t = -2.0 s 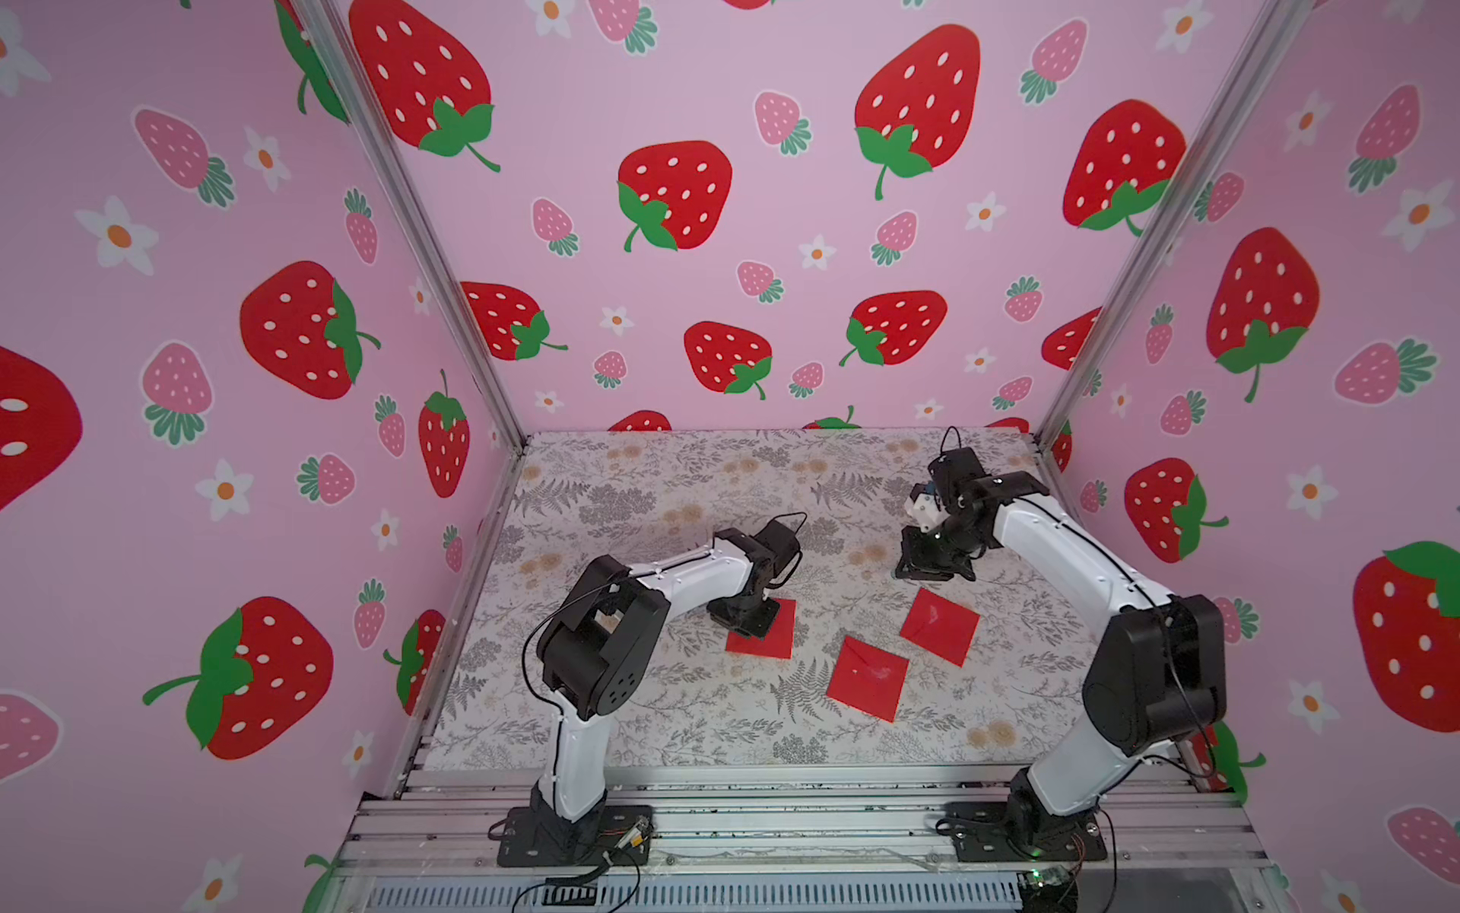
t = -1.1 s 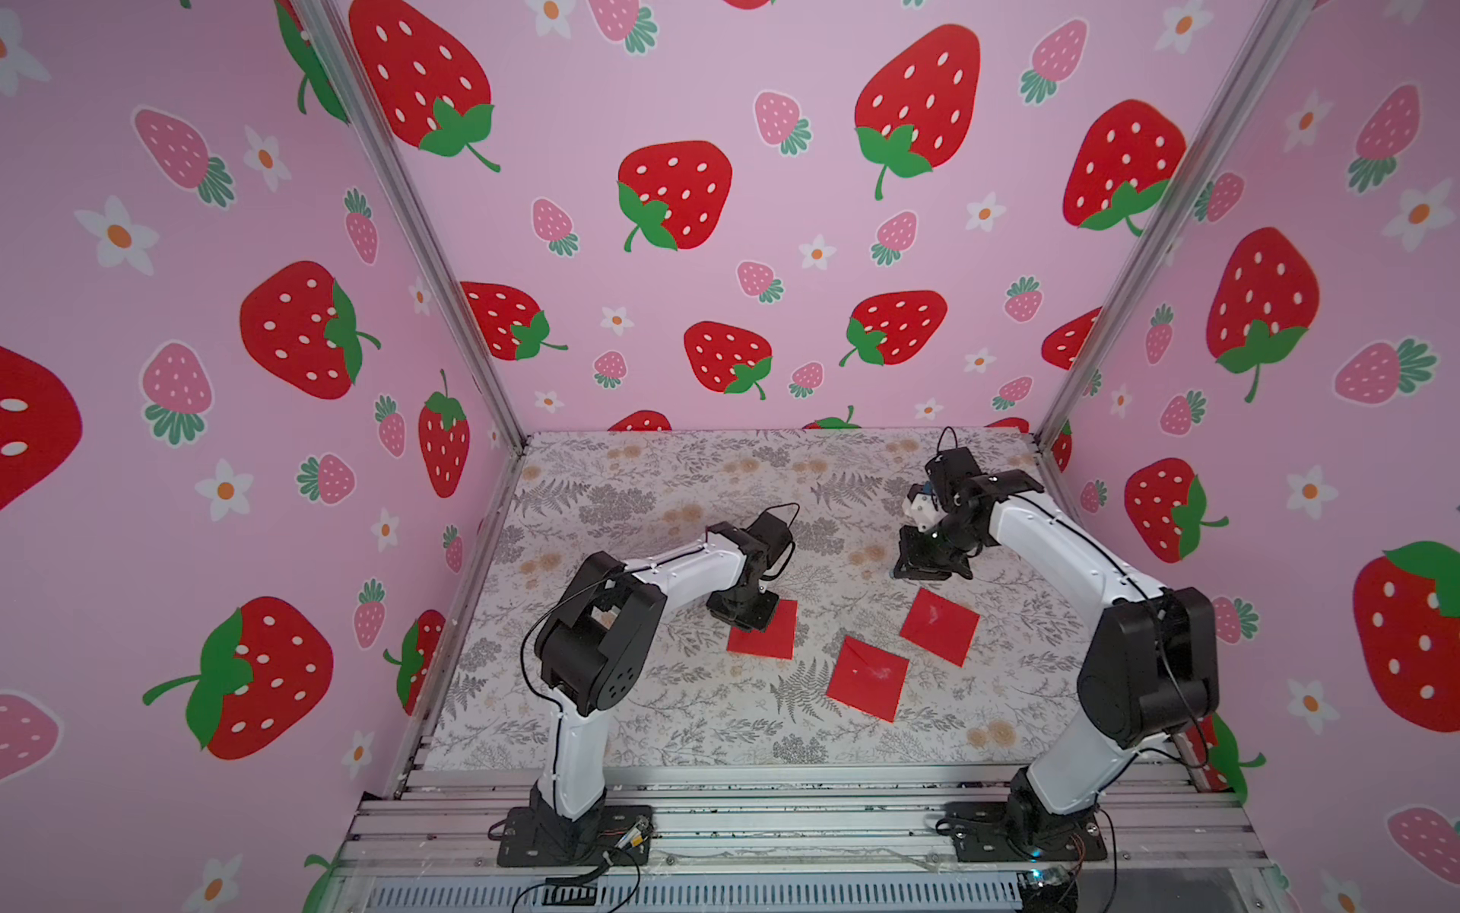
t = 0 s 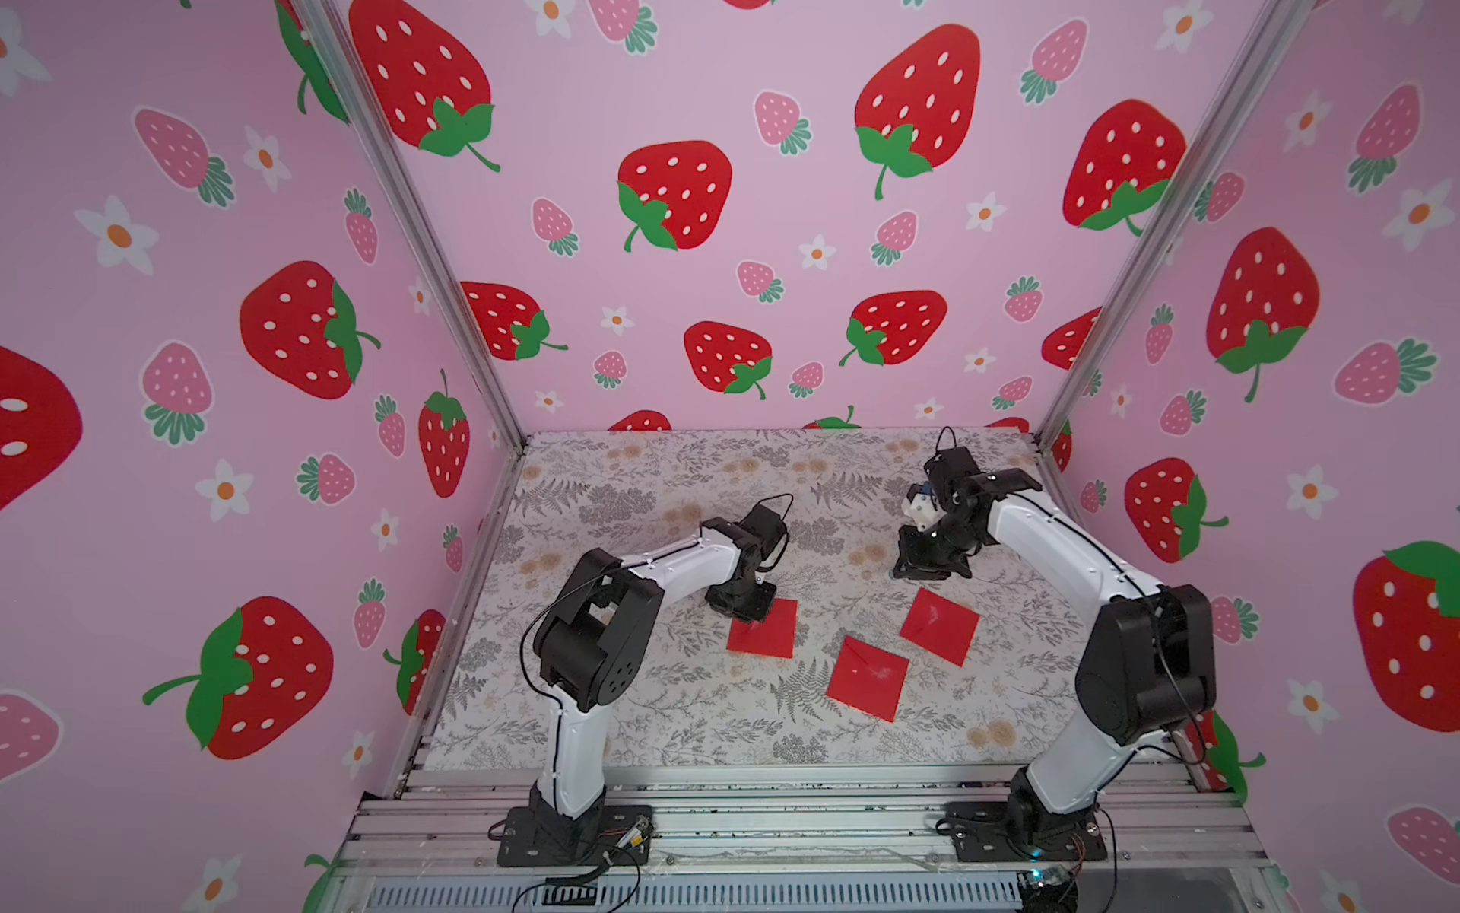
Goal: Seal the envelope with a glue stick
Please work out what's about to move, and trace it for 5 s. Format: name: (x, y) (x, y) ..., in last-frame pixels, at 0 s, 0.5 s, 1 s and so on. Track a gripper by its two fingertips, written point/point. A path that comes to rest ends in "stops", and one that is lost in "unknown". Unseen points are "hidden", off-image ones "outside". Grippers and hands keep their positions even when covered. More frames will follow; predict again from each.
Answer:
teal and white glue stick: (899, 571) (899, 571) (897, 571) (897, 571) (897, 571) (887, 539) (871, 437) (859, 407) (852, 405) stops
robot's left gripper: (744, 616)/(750, 618) (742, 610)/(748, 612) (742, 609)/(747, 611) (741, 610)/(746, 612) (743, 606)/(748, 608) (758, 566)/(769, 568) (821, 460)/(833, 452) (836, 421)/(843, 407) (852, 413)/(857, 406) (853, 407)/(856, 404) (849, 399)/(852, 397)
robot's right gripper: (897, 572)/(906, 574) (895, 572)/(904, 574) (894, 571)/(903, 573) (894, 571)/(903, 573) (894, 571)/(903, 573) (888, 537)/(896, 539) (874, 436)/(882, 435) (855, 414)/(865, 408) (846, 415)/(856, 408) (845, 419)/(854, 411) (853, 433)/(885, 412)

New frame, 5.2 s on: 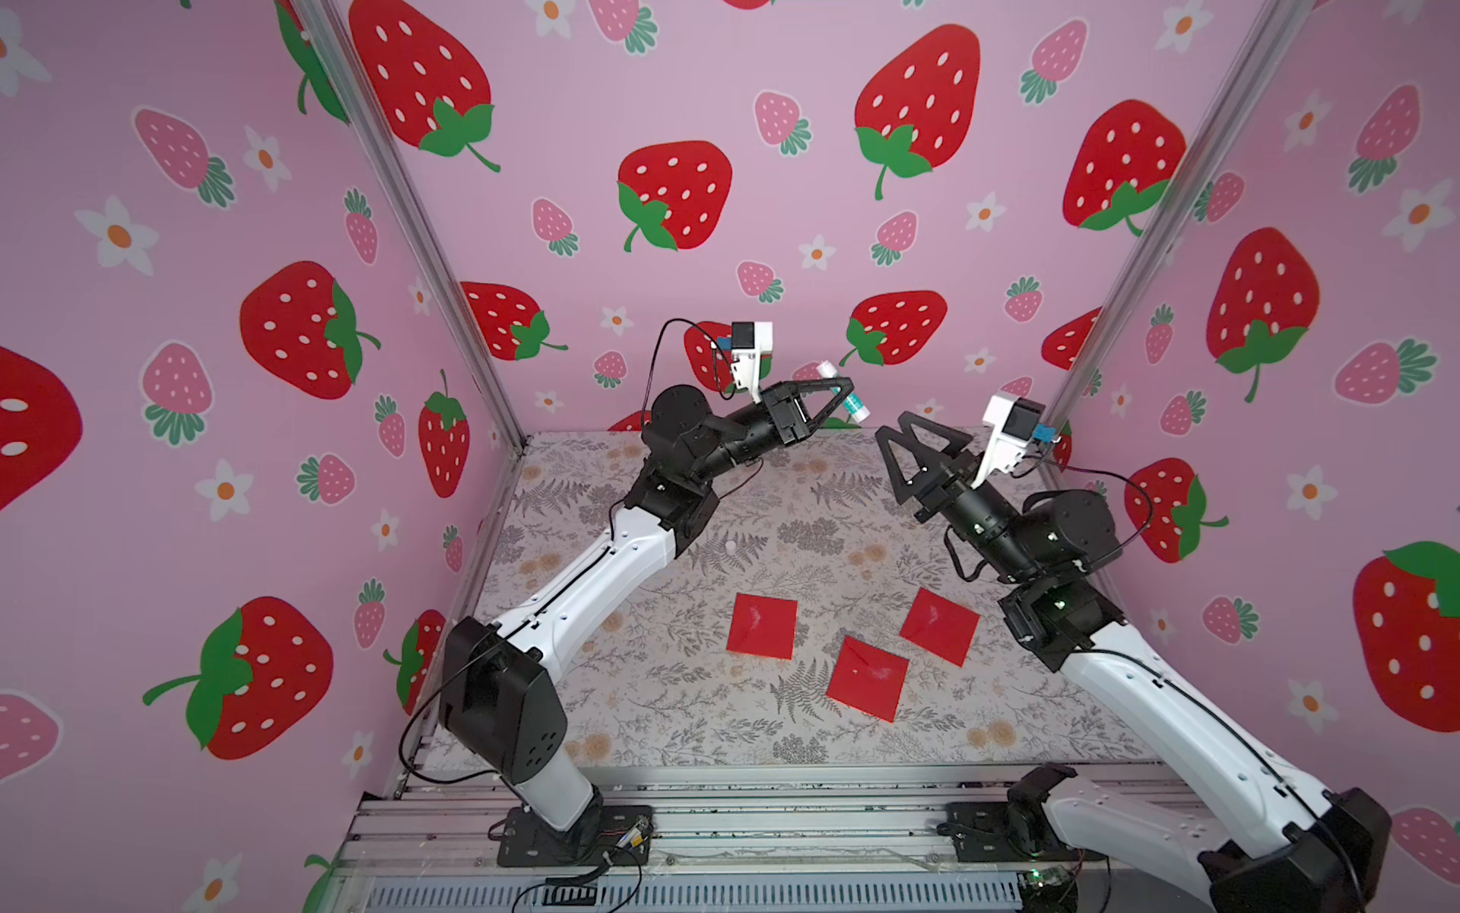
robot's right gripper: (878, 429)/(899, 416) (859, 413)/(852, 420) (869, 393)/(856, 397) (859, 394)/(853, 396) (844, 401)/(854, 391) (856, 424)/(884, 399) (866, 413)/(857, 418) (862, 405)/(853, 408) (849, 401)/(848, 401) (843, 412)/(852, 404) (845, 419)/(861, 405)

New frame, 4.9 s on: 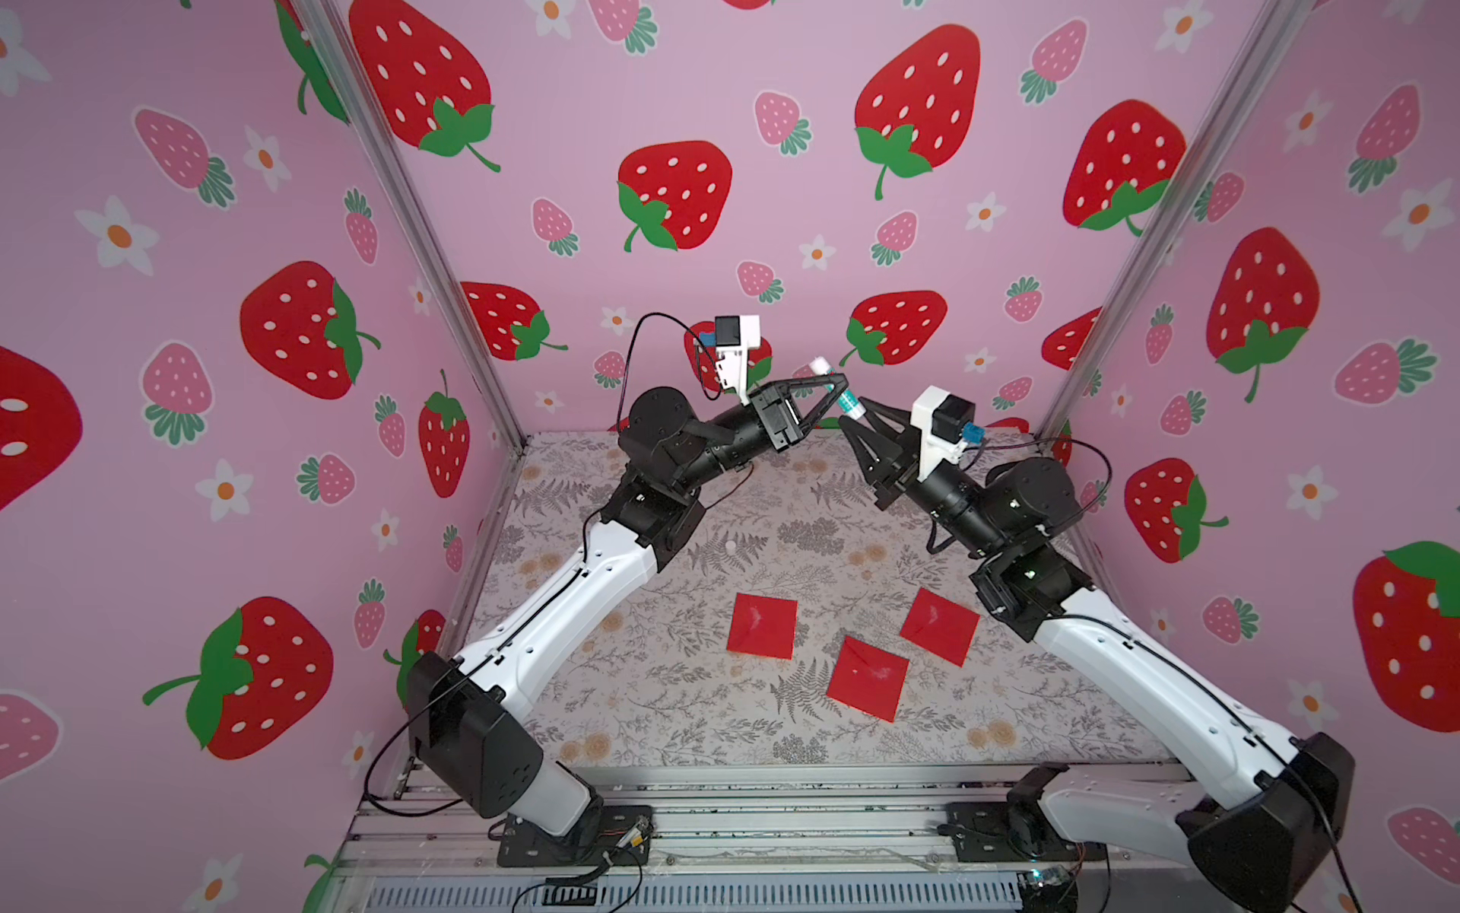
teal and white glue stick: (837, 388) (837, 396) (835, 397) (833, 397) (831, 395) (830, 395) (834, 397) (820, 396) (805, 394) stops
robot's left gripper: (841, 380)/(845, 379) (843, 387)/(846, 389) (839, 387)/(842, 389) (837, 384)/(840, 386) (835, 384)/(839, 386) (835, 387)/(838, 388) (832, 383)/(836, 383) (830, 389)/(835, 390) (803, 382)/(807, 382) stops
robot's right gripper: (842, 414)/(858, 400) (894, 421)/(898, 414) (866, 406)/(855, 408) (859, 408)/(847, 410) (852, 412)/(845, 413) (845, 418)/(849, 411) (822, 428)/(848, 401) (844, 432)/(859, 418) (880, 401)/(880, 405) (849, 399)/(834, 408) (834, 406)/(818, 412)

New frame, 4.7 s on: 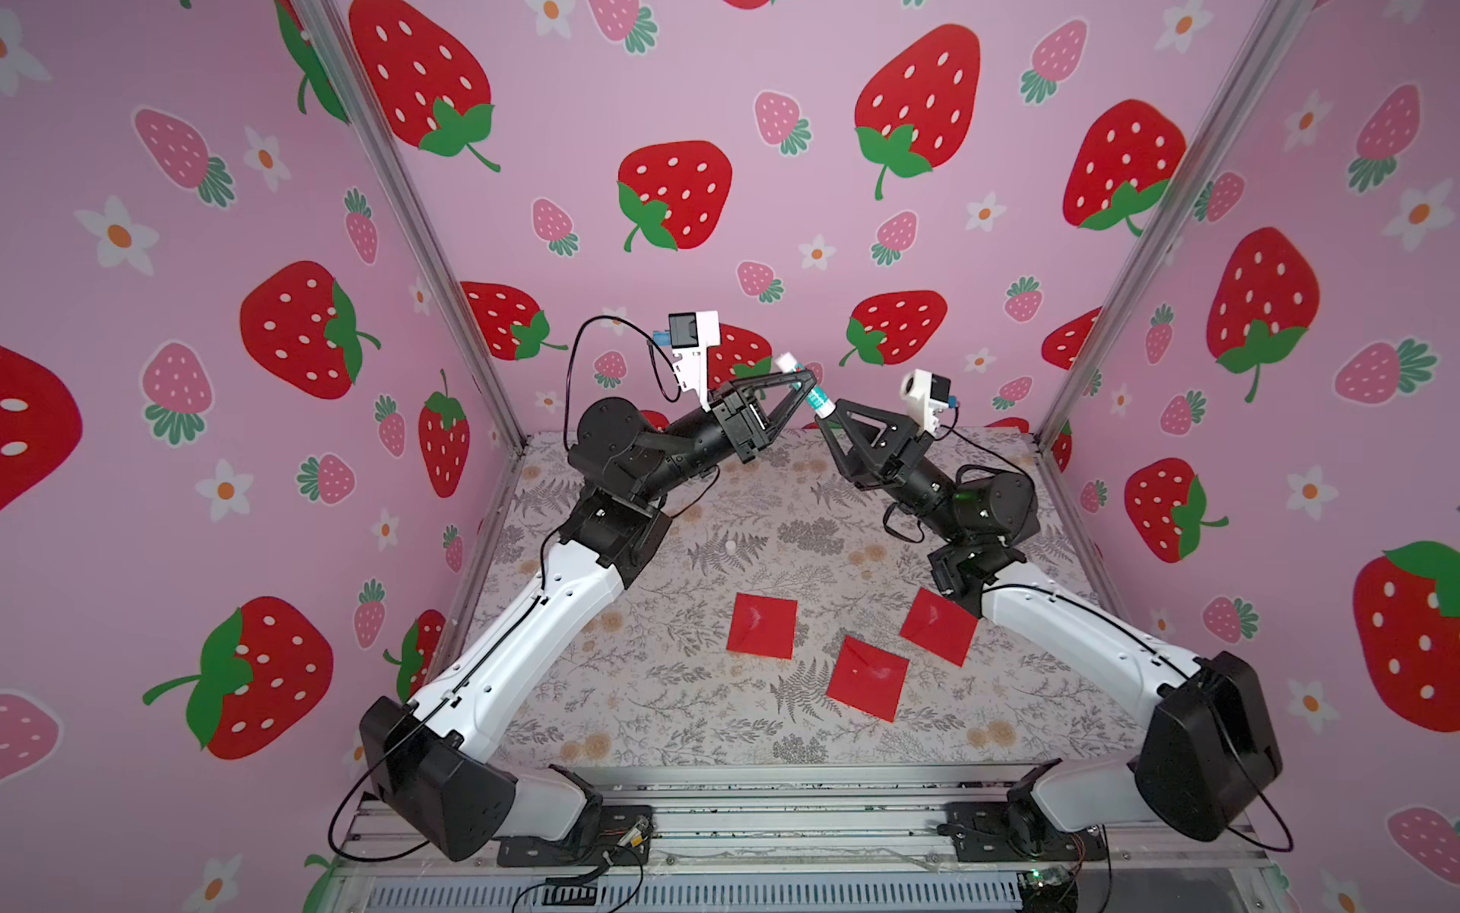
teal and white glue stick: (805, 388) (805, 386) (801, 388) (796, 386) (793, 385) (794, 385) (803, 390) (801, 388) (801, 390) (803, 388) (835, 385)
robot's left gripper: (809, 374)/(812, 375) (807, 372)/(810, 373) (805, 374)/(808, 375) (799, 375)/(803, 375) (796, 373)/(800, 373) (793, 373)/(797, 372) (803, 380)/(807, 379) (803, 378)/(806, 377) (804, 381)/(807, 379) (802, 379)/(805, 377) (786, 409)/(801, 404)
robot's right gripper: (838, 403)/(822, 411) (833, 404)/(818, 409) (826, 396)/(814, 399) (820, 391)/(809, 393) (818, 394)/(807, 397) (814, 396)/(808, 397) (815, 413)/(823, 405) (807, 410)/(834, 386) (800, 409)/(821, 387) (800, 387)/(812, 377) (830, 380)/(842, 371)

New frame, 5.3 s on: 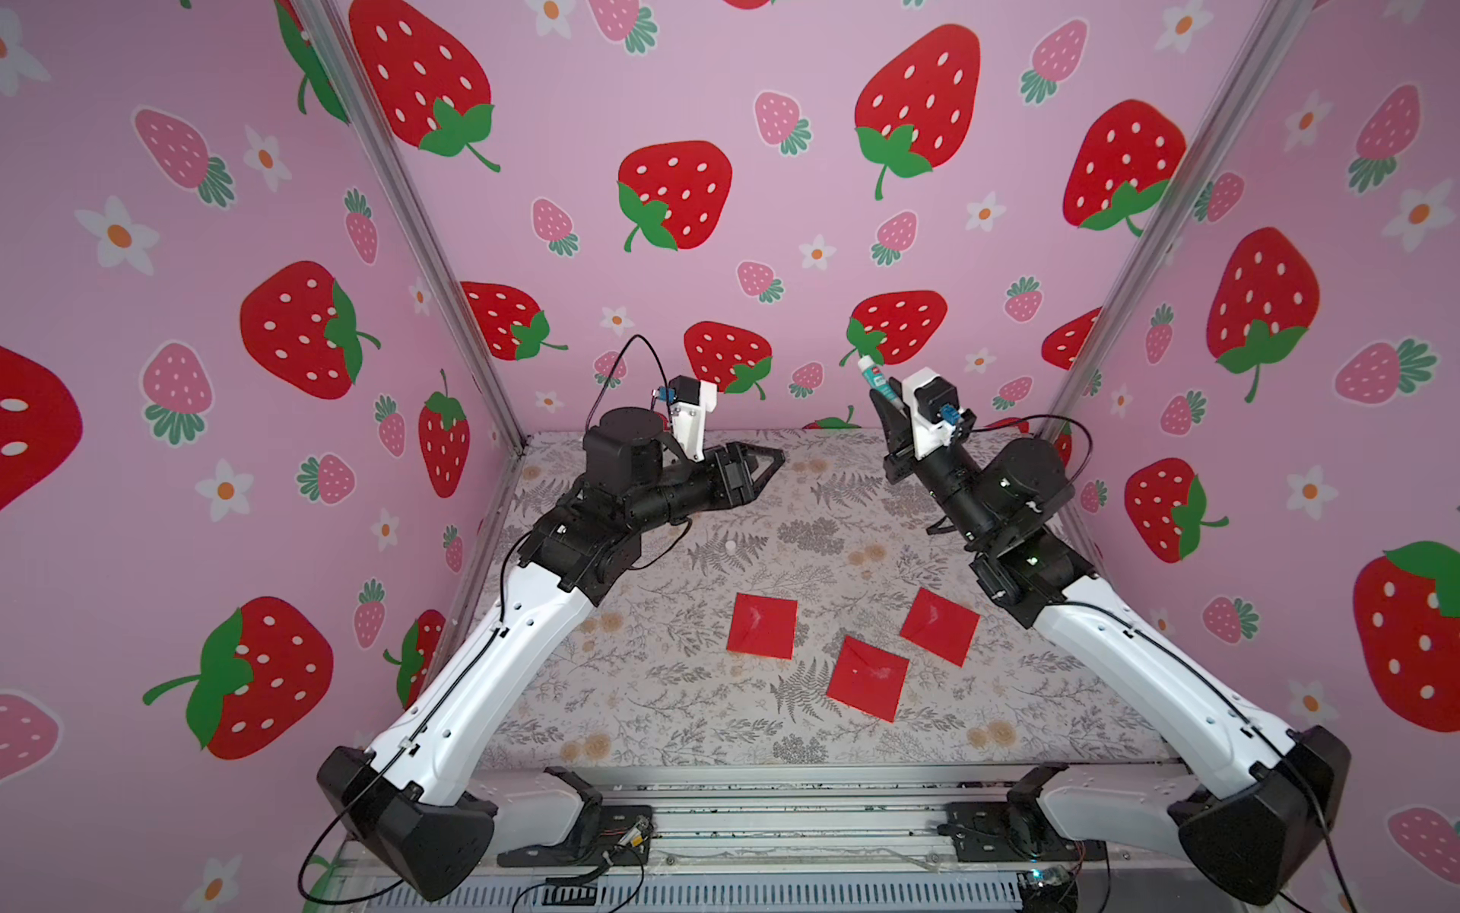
teal and white glue stick: (878, 383) (903, 419) (911, 435) (909, 438) (906, 441) (891, 446) (879, 454) (867, 470) (856, 482) (858, 498) (858, 507)
small white cap: (730, 543) (730, 543) (730, 543) (730, 543) (730, 543) hidden (787, 459) (801, 460) (814, 472) (822, 491) (827, 502)
robot's left gripper: (757, 459)/(781, 455) (734, 502)/(759, 498) (725, 531)/(749, 530) (726, 547)/(743, 547) (729, 548)/(740, 548) (731, 548)/(738, 548) (769, 472)/(775, 472) (791, 456)/(793, 462) (810, 473)/(812, 480) (815, 493)/(815, 501) (827, 502)/(828, 511)
robot's right gripper: (878, 387)/(890, 381) (907, 435)/(918, 431) (914, 436)/(924, 432) (911, 440)/(921, 436) (908, 444)/(918, 440) (897, 450)/(906, 446) (880, 461)/(887, 454) (871, 477)/(876, 464) (853, 490)/(856, 476) (848, 513)/(849, 497) (848, 518)/(849, 502)

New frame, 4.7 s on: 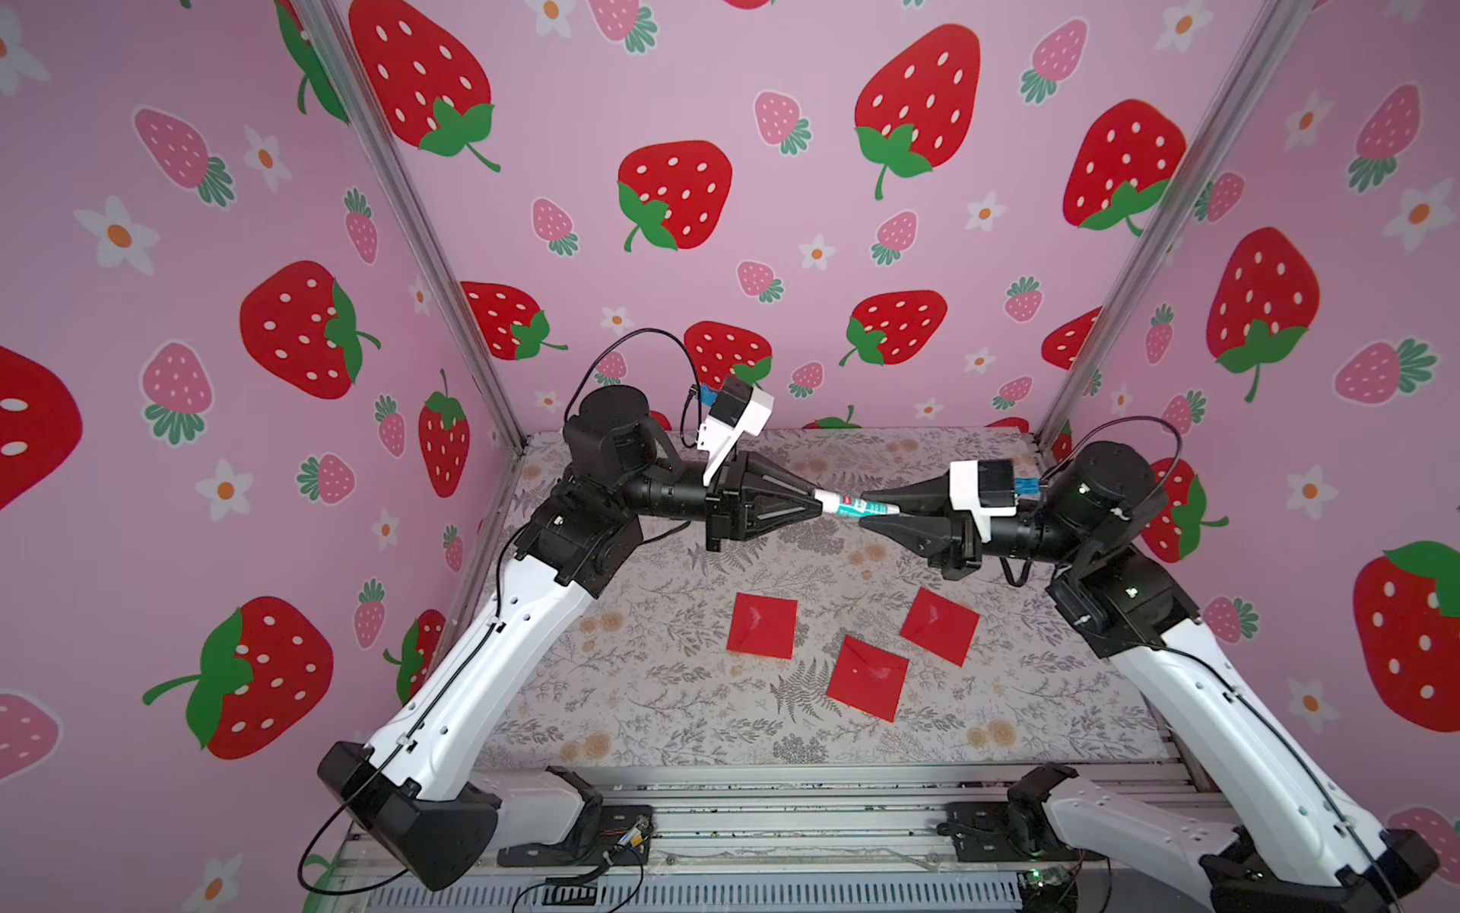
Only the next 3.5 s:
teal and white glue stick: (860, 507) (851, 505) (831, 522) (826, 581) (818, 604) (814, 616) stops
small white cap: (826, 500) (823, 500) (811, 513) (812, 572) (805, 593) (801, 605) stops
robot's left gripper: (823, 500)/(823, 508) (820, 499)/(822, 508) (704, 476)/(732, 494) (699, 507)/(728, 516) (693, 509)/(724, 515) (632, 532)/(688, 527) (581, 555)/(637, 554) (566, 566)/(620, 561)
robot's right gripper: (851, 518)/(852, 502) (845, 514)/(848, 499) (832, 519)/(838, 510) (830, 584)/(836, 579) (841, 590)/(857, 581) (886, 534)/(919, 527) (960, 524)/(1016, 530) (973, 564)/(1027, 575)

